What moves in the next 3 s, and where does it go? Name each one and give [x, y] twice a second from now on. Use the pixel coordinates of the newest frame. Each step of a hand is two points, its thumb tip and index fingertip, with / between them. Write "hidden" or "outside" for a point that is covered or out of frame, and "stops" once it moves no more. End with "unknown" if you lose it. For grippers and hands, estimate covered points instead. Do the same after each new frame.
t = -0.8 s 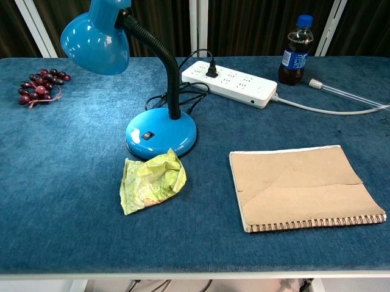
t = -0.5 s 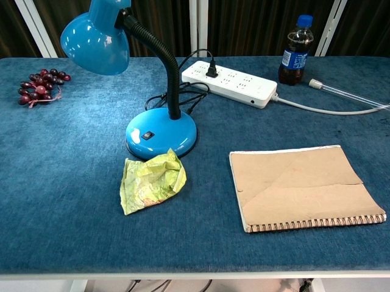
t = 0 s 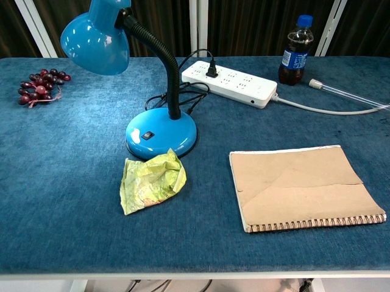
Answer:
five-fingered robot hand: outside [28, 162]/[71, 96] [101, 174]/[140, 115] [115, 180]/[149, 128] [118, 183]/[152, 134] [120, 182]/[153, 135] [72, 169]/[108, 114]

